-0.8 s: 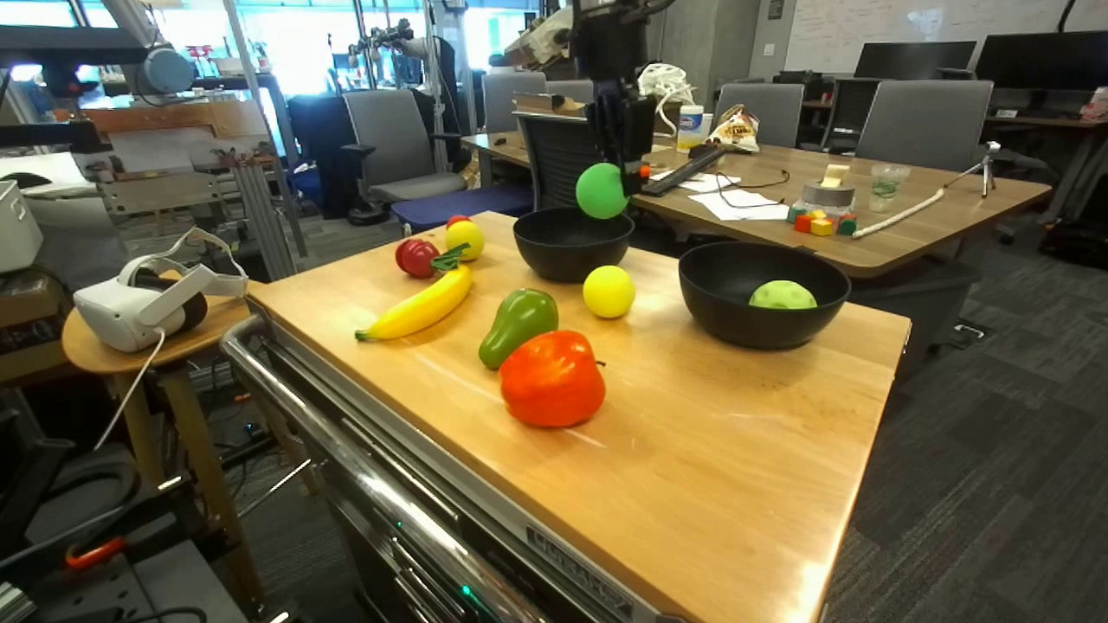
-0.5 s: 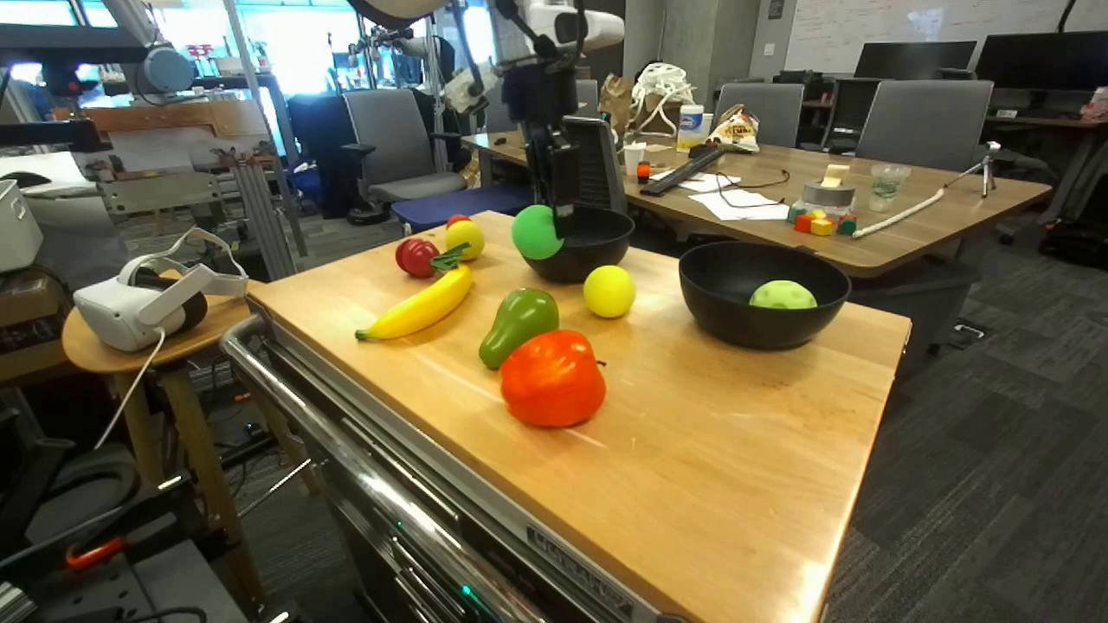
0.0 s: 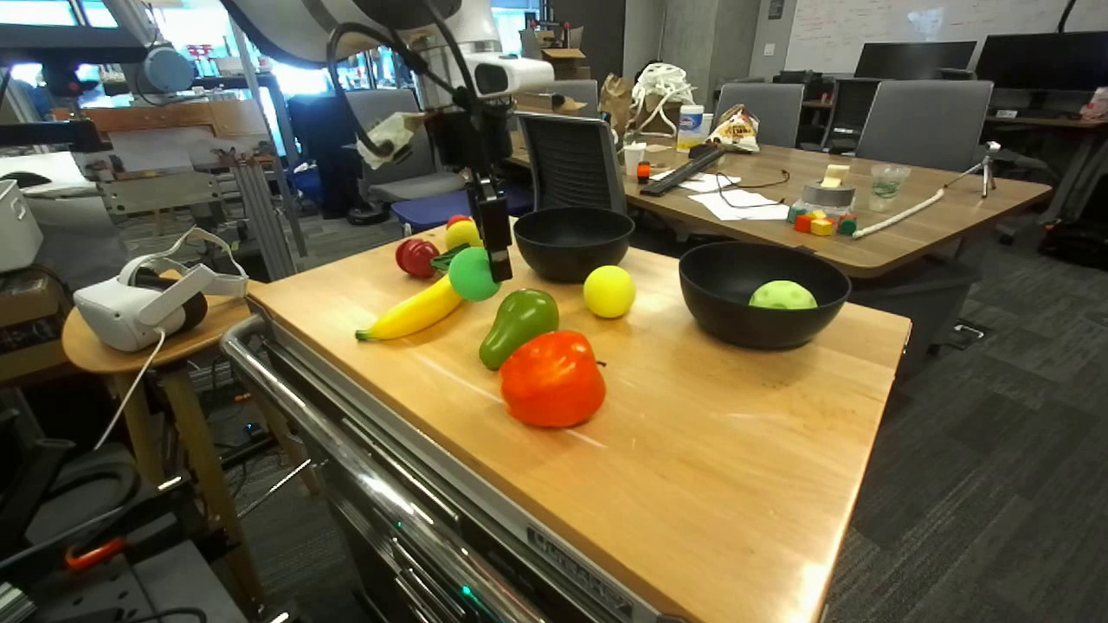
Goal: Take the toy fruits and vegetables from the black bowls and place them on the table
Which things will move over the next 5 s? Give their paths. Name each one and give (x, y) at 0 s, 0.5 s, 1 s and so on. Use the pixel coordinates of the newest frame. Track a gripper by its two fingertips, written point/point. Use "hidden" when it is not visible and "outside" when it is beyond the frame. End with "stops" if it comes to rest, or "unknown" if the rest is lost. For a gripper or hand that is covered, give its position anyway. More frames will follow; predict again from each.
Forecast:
green ball: (474, 273) (484, 280) (478, 308) stops
gripper: (505, 280)/(500, 271) (510, 276)/(503, 261) (623, 172)/(581, 158) (762, 185)/(705, 163) (780, 246)/(730, 222) (797, 275)/(747, 252) (816, 295)/(760, 275) (811, 299)/(754, 281) (793, 296)/(743, 283) (781, 303)/(730, 296) (745, 313)/(729, 311)

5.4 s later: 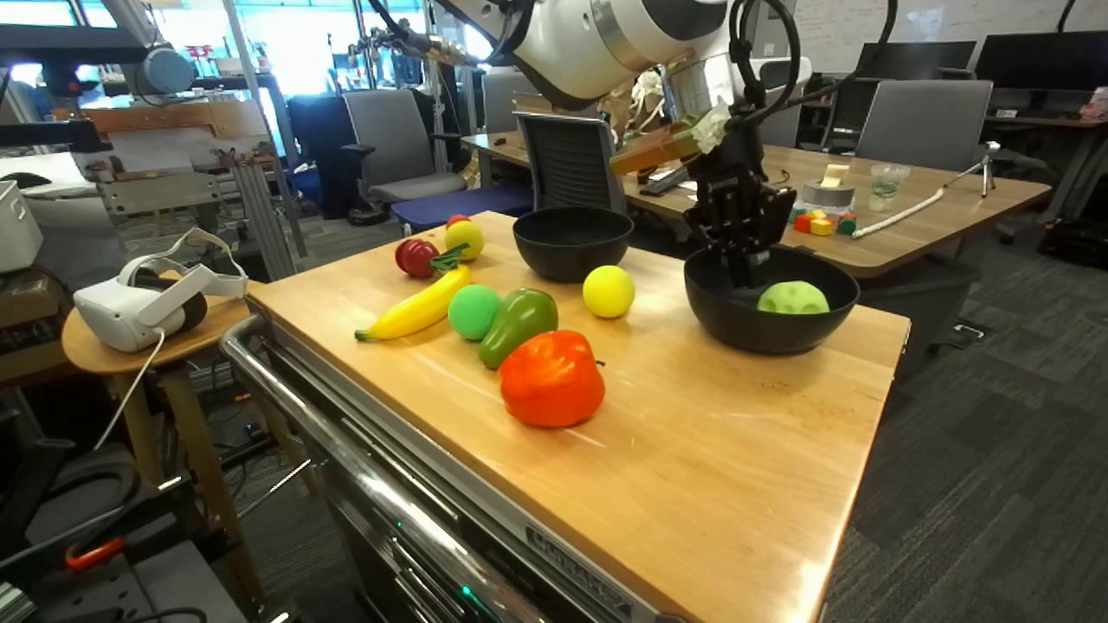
light green toy fruit: (791, 311) (752, 286) (757, 294) (766, 304) (774, 315) (766, 312) (761, 309) (761, 244) (708, 173) (596, 150) (446, 200)
gripper: (761, 287)/(748, 287) (815, 230)/(756, 246) (813, 247)/(741, 257) (803, 290)/(737, 282) (805, 307)/(739, 295) (803, 308)/(737, 299) (794, 318)/(752, 313) (792, 274)/(759, 273) (763, 135)/(729, 141) (628, 148)/(601, 148) (445, 217)/(424, 210)

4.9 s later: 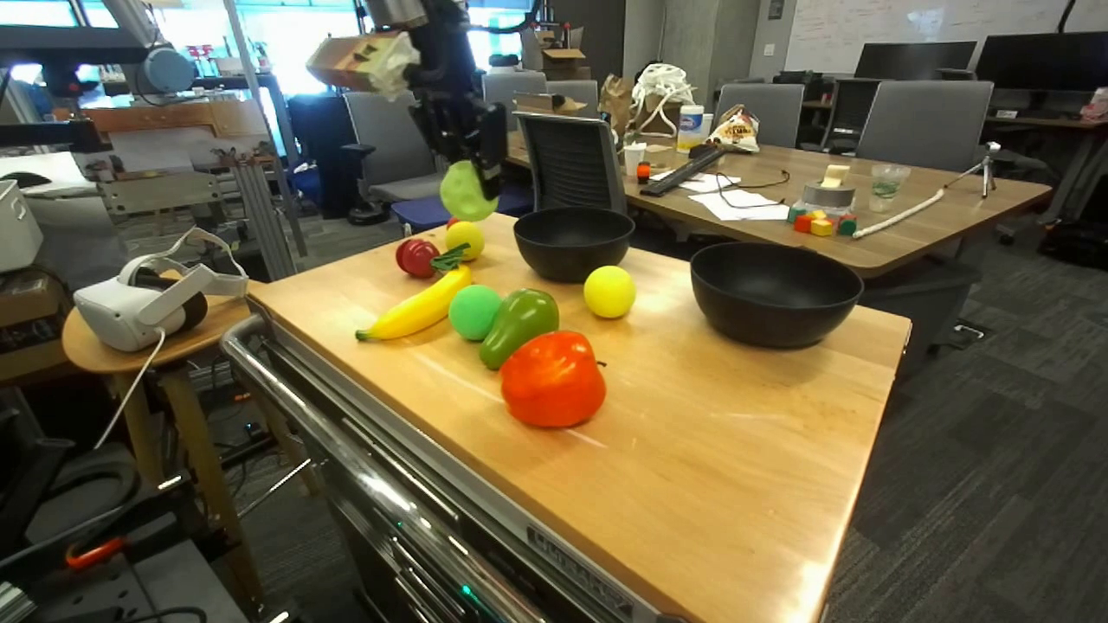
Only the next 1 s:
light green toy fruit: (469, 190) (384, 227) (310, 260)
gripper: (493, 197)/(471, 191) (349, 257)/(327, 248) (338, 269)/(315, 259)

